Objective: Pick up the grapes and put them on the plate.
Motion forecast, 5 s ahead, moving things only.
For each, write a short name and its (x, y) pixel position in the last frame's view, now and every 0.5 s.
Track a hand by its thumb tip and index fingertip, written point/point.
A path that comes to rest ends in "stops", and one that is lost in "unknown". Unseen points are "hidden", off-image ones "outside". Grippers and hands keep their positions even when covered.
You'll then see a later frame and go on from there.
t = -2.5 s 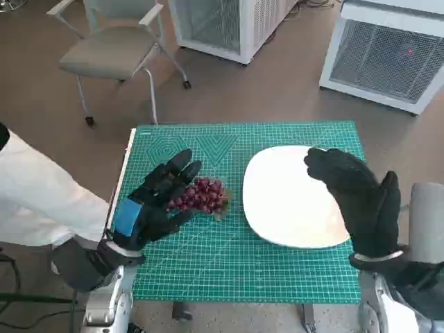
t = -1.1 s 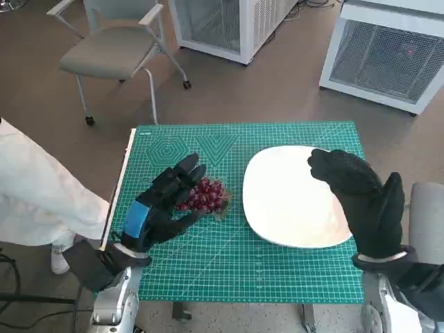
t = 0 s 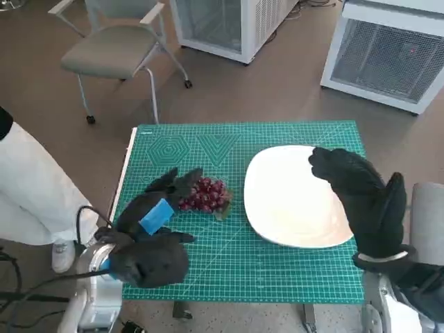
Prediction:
left black-gloved robot hand: (195, 239)/(202, 169) (198, 234)/(207, 165) (201, 223)/(211, 158) (204, 215)/(217, 160) (202, 211)/(217, 166) (200, 210)/(218, 172) (199, 209)/(217, 176) (199, 208)/(215, 179) (198, 207)/(214, 179) (200, 202)/(216, 172) (208, 184)/(226, 149)
right black-gloved robot hand: (398, 173)/(316, 149) (400, 174)/(317, 150) (404, 175)/(321, 150) (405, 176)/(322, 151) (405, 178)/(323, 152) (406, 179)/(323, 152) (405, 178)/(323, 153) (405, 177)/(323, 153) (406, 175)/(324, 151) (408, 173)/(324, 148) (410, 173)/(326, 148)

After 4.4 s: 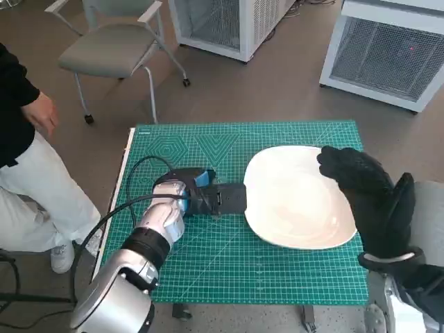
bunch of red grapes: (194, 196) hidden (207, 152) (204, 153) (232, 154) (274, 155) (305, 160) (309, 165) (304, 182) (306, 188) (308, 193)
left black-gloved robot hand: (198, 205)/(214, 176) (207, 189)/(223, 155) (215, 165)/(234, 125) (212, 168)/(232, 122) (241, 168)/(259, 122) (283, 169)/(302, 121) (314, 173)/(334, 126) (319, 178)/(340, 130) (316, 187)/(336, 142) (309, 185)/(330, 135) (302, 182)/(324, 127)
right black-gloved robot hand: (408, 173)/(324, 148) (409, 173)/(325, 148) (411, 173)/(326, 147) (413, 174)/(327, 148) (420, 178)/(332, 149) (429, 182)/(339, 151) (442, 189)/(350, 155) (443, 191)/(352, 155) (443, 192)/(352, 156) (440, 192)/(350, 156) (438, 192)/(348, 157)

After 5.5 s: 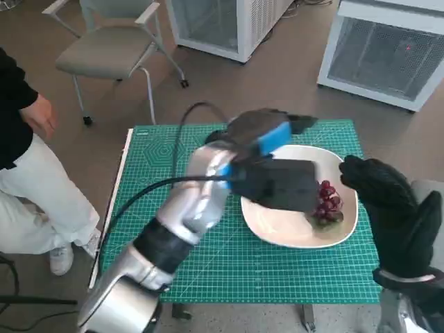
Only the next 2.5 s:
left black-gloved robot hand: (295, 179)/(317, 120) (258, 170)/(271, 110) (232, 183)/(231, 122) (217, 196)/(207, 136) (214, 201)/(205, 144) (212, 205)/(203, 152)
right black-gloved robot hand: (436, 191)/(346, 157) (435, 188)/(345, 155) (430, 183)/(341, 152) (426, 179)/(338, 149) (423, 178)/(335, 148) (420, 176)/(333, 147)

